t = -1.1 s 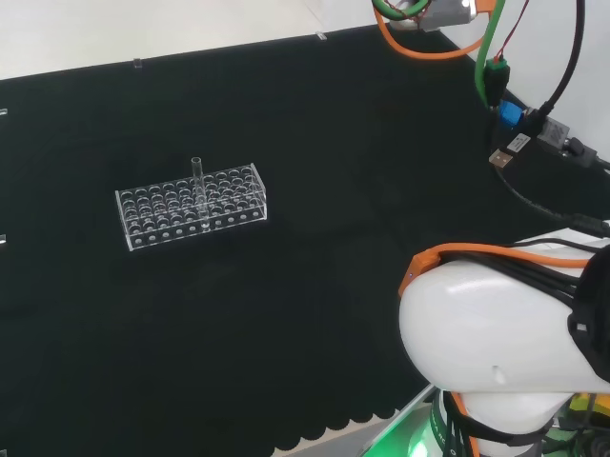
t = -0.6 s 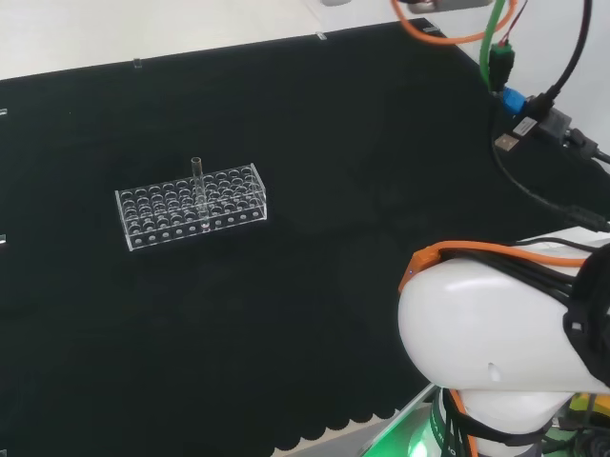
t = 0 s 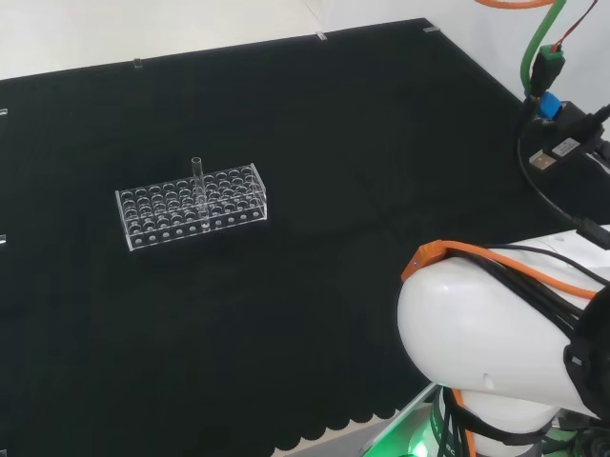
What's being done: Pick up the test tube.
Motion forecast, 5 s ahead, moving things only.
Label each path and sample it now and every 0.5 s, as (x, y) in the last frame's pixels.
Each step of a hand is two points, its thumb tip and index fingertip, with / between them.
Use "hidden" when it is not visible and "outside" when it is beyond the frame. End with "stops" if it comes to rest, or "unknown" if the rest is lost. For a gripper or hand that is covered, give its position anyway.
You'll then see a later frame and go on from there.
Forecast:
five-fingered robot hand: outside outside outside (296, 19)/(296, 0) (274, 49)/(274, 18) (251, 79)/(251, 36) (219, 98)/(217, 59) (198, 118)/(197, 82) (182, 146)/(180, 111) (184, 164)/(180, 130) (189, 179)/(184, 145)

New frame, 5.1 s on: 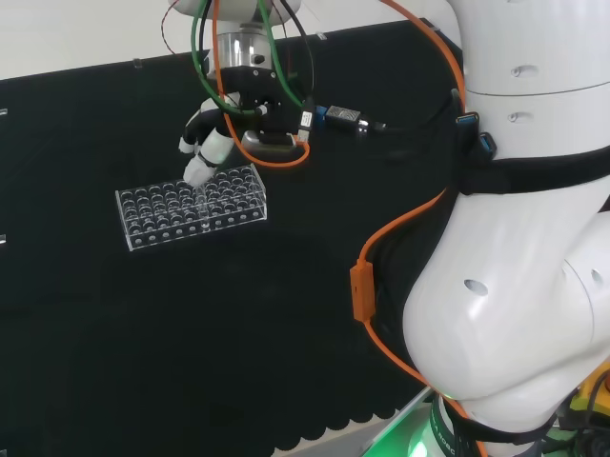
clear glass test tube: (201, 193) (201, 193) (201, 193) (201, 193) (201, 193) (200, 192) (199, 190) (198, 187) (198, 183) (197, 179) (196, 174)
five-fingered robot hand: (191, 182)/(185, 149) (191, 188)/(185, 154) (189, 194)/(184, 164) (188, 201)/(183, 173) (185, 198)/(179, 172) (190, 183)/(187, 168) (189, 177)/(185, 165) (185, 175)/(181, 162) (184, 171)/(180, 158) (185, 166)/(180, 154) (185, 161)/(180, 149)

